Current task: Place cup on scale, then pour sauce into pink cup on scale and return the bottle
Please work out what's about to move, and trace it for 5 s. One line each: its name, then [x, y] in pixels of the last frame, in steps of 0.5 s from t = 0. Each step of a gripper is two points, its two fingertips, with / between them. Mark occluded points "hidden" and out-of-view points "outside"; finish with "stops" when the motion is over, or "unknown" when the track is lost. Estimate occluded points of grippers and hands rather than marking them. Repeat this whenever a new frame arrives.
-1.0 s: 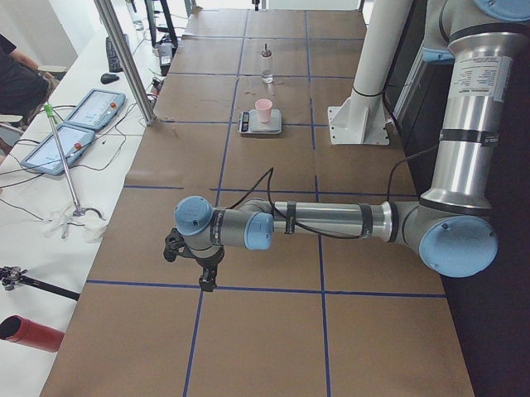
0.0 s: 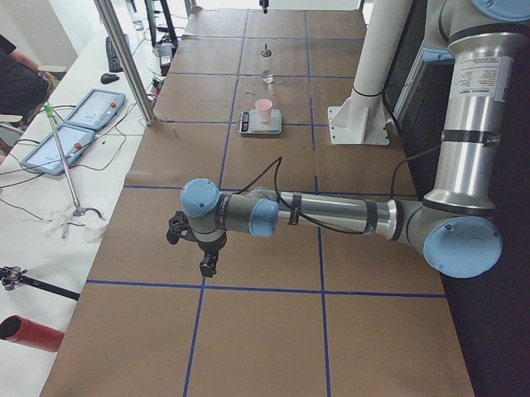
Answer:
robot's left gripper: [213, 271]/[222, 244] [222, 280]/[229, 252] [222, 282]/[229, 254] [220, 287]/[227, 258] stops

